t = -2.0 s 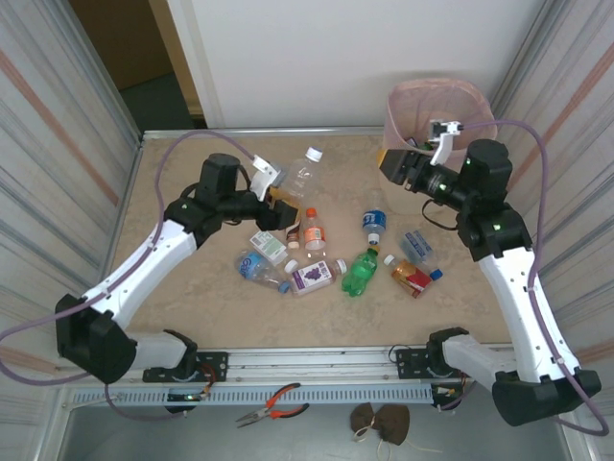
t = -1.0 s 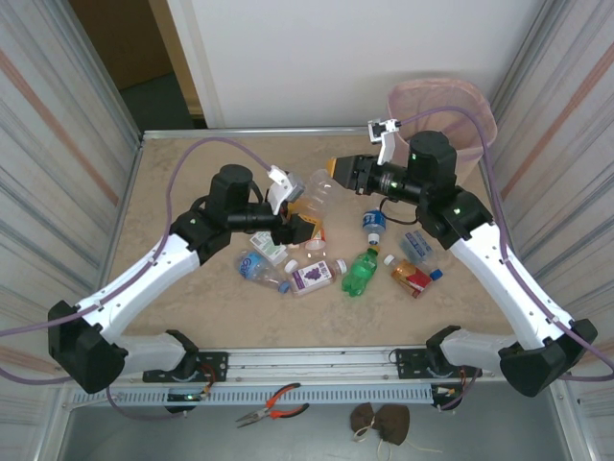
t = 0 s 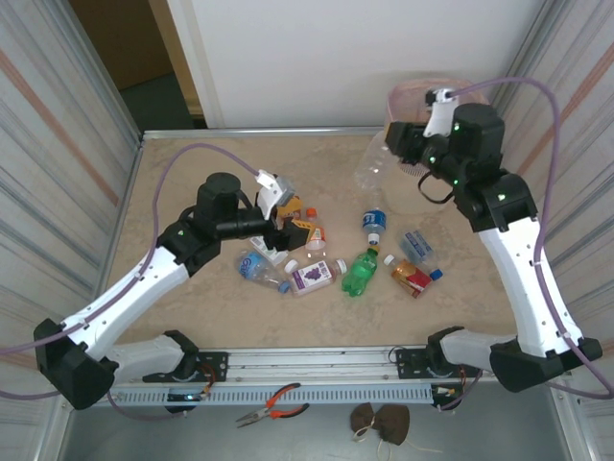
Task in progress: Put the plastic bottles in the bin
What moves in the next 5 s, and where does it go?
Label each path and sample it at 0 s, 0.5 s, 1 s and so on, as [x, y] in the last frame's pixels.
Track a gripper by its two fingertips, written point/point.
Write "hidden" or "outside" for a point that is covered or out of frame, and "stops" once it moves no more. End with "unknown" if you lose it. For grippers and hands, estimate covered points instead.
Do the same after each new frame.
clear bottle with white cap: [378, 158] [436, 117] [440, 127] [442, 131] [444, 135] stops
robot's left gripper: [303, 206]/[315, 229] [296, 210]/[309, 233] [292, 210]/[306, 233] [288, 211]/[303, 234] [285, 212]/[301, 233] [290, 216]/[307, 233] [253, 225]/[279, 224] [225, 271]/[250, 248] [238, 281]/[256, 253] [244, 282]/[257, 256] [245, 283]/[256, 259]
robot's right gripper: [391, 126]/[402, 126] [452, 79]/[464, 80] [456, 98]/[467, 98] [447, 125]/[458, 125] [446, 122]/[465, 121] [449, 108]/[472, 109] [442, 138]/[465, 140] [439, 153]/[460, 155] [435, 153]/[457, 154] stops

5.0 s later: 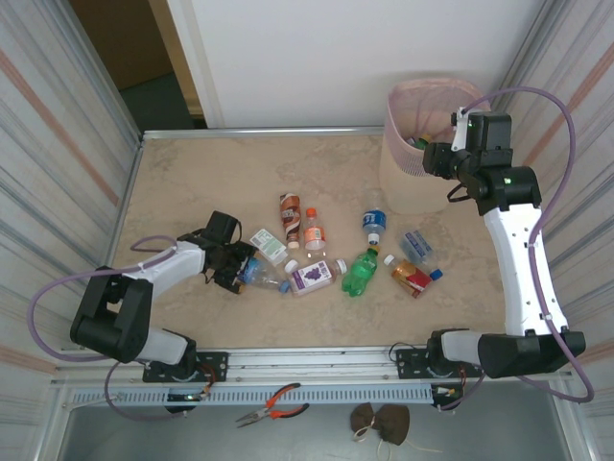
water bottle with light blue label and cap: [261, 274] [262, 272] [255, 261] [259, 225] [266, 193] [275, 184] [285, 186] [286, 186] [360, 132] [433, 110] [448, 110]
robot's left gripper: [245, 283]/[256, 259] [245, 277]/[254, 255] [236, 263]/[245, 244] [240, 217]/[251, 207] [252, 179]/[261, 185] [270, 166]/[274, 185] [280, 169]/[283, 191] [278, 162]/[283, 191] [264, 159]/[275, 189] [265, 166]/[278, 191] [262, 169]/[277, 193]
robot's right gripper: [432, 153]/[454, 154] [432, 153]/[454, 154] [427, 153]/[449, 154] [399, 155]/[420, 152] [347, 195]/[360, 181] [310, 232]/[315, 204] [300, 225]/[303, 208] [302, 222]/[304, 209] [353, 174]/[361, 166] [436, 128]/[445, 132] [438, 114]/[442, 125]

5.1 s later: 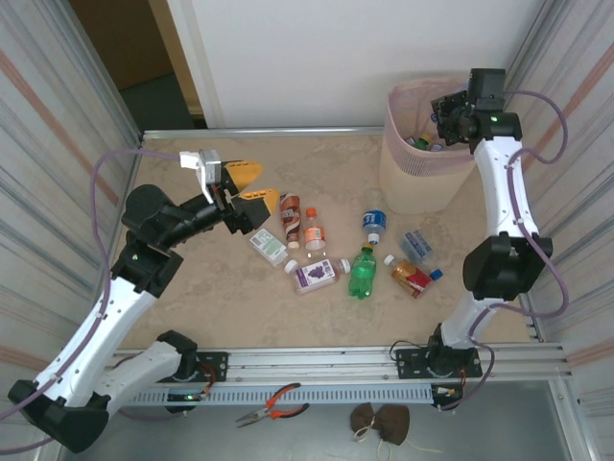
water bottle with light blue label and cap: [443, 111] [425, 108] [416, 113] [419, 111] [414, 124] stops
robot's left gripper: [262, 169]/[277, 193] [256, 172]/[272, 194] [256, 174]/[273, 194] [265, 174]/[282, 190] [273, 173]/[291, 186] [277, 189]/[301, 191] [254, 223]/[283, 210] [256, 256]/[279, 232] [255, 254]/[272, 231] [254, 251]/[268, 233] [250, 241]/[263, 224]
robot's right gripper: [435, 109]/[438, 121] [422, 101]/[421, 112] [415, 103]/[413, 122] [425, 88]/[422, 113] [434, 74]/[432, 101] [459, 89]/[459, 116] [462, 132]/[462, 157] [462, 132]/[463, 157] [466, 131]/[467, 156] [468, 131]/[469, 156] [470, 131]/[472, 156]

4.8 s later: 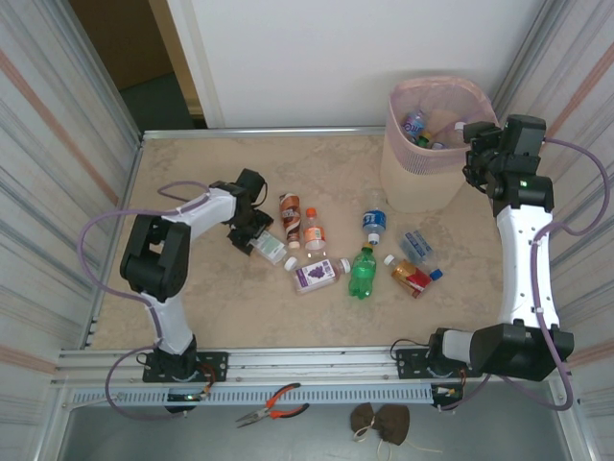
square bottle with green and white label: [272, 249] [266, 230] [275, 197] [282, 183] [293, 194] [299, 199] [326, 174] [359, 141] [394, 113] [442, 101] [442, 119]
robot's left gripper: [254, 249]/[266, 232] [247, 222]/[262, 206] [259, 179]/[273, 175] [274, 160]/[282, 172] [292, 173]/[292, 205] [301, 180]/[298, 215] [300, 176]/[298, 216] [285, 173]/[292, 219] [285, 180]/[297, 218] [286, 183]/[298, 217] [286, 181]/[300, 213]
robot's right gripper: [469, 133]/[470, 158] [462, 118]/[469, 139] [410, 121]/[421, 123] [341, 180]/[348, 155] [311, 224]/[312, 185] [306, 232]/[306, 198] [306, 229]/[306, 198] [313, 210]/[319, 182] [392, 126]/[414, 119] [436, 105]/[460, 108] [433, 131]/[456, 135]

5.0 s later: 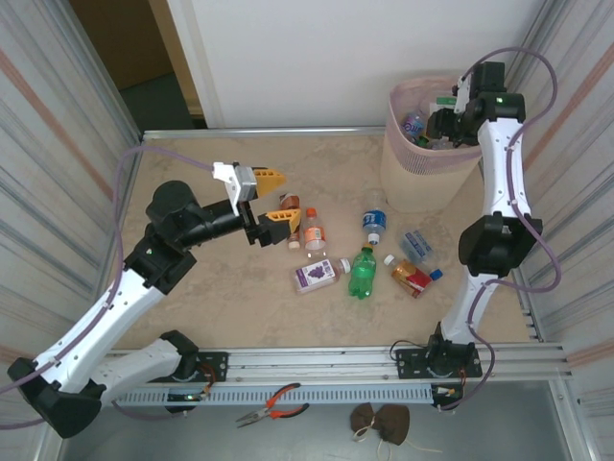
square bottle with green and white label: [442, 119] [436, 128] [433, 137] [432, 142] [432, 142] [432, 142] [432, 142] [432, 142] hidden [432, 142] [432, 142]
brown coffee bottle: [291, 220] [291, 220] [291, 220] [291, 220] [291, 220] [291, 220] [291, 220] [290, 216] [295, 197] [308, 176] [318, 174]
robot's left gripper: [286, 181]/[300, 213] [290, 180]/[305, 209] [288, 181]/[306, 203] [272, 188]/[299, 192] [271, 223]/[296, 220] [280, 248]/[298, 247] [284, 248]/[299, 247] [283, 249]/[293, 249] [283, 226]/[293, 227] [314, 204]/[320, 208] [325, 208]/[327, 216]
robot's right gripper: [433, 132]/[455, 135] [428, 144]/[450, 147] [429, 134]/[457, 138] [433, 118]/[466, 120] [436, 135]/[470, 139] [435, 141]/[468, 144] [435, 141]/[468, 144] [431, 140]/[464, 143] [399, 147]/[427, 150] [358, 151]/[377, 145] [331, 168]/[340, 147]

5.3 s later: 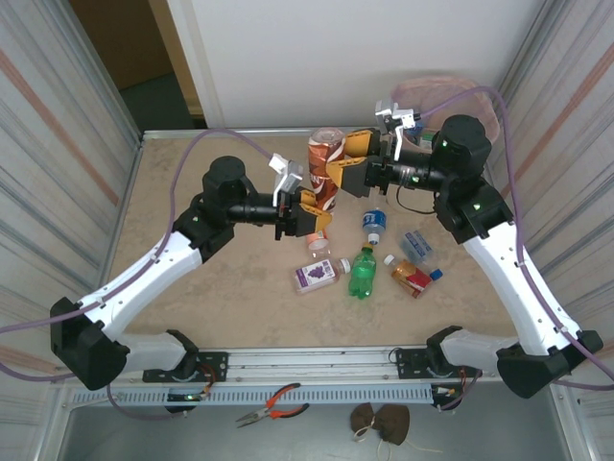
brown coffee bottle: [324, 173] [328, 172] [354, 151] [407, 123] [440, 124] [458, 128] [454, 134] [453, 133] [453, 134] [451, 137] [450, 138]
robot's left gripper: [330, 211]/[330, 220] [332, 213]/[332, 222] [316, 195]/[323, 221] [305, 192]/[316, 217] [303, 193]/[316, 216] [303, 197]/[318, 215] [299, 198]/[317, 207] [294, 210]/[316, 214] [295, 224]/[318, 223] [297, 227]/[323, 226] [300, 235]/[328, 234]
robot's right gripper: [329, 166]/[336, 145] [327, 161]/[334, 146] [341, 139]/[350, 128] [429, 89]/[445, 90] [457, 86]/[475, 87] [448, 122]/[466, 123] [443, 127]/[470, 128] [449, 113]/[476, 113] [450, 97]/[462, 98] [444, 125]/[454, 126] [461, 104]/[478, 106]

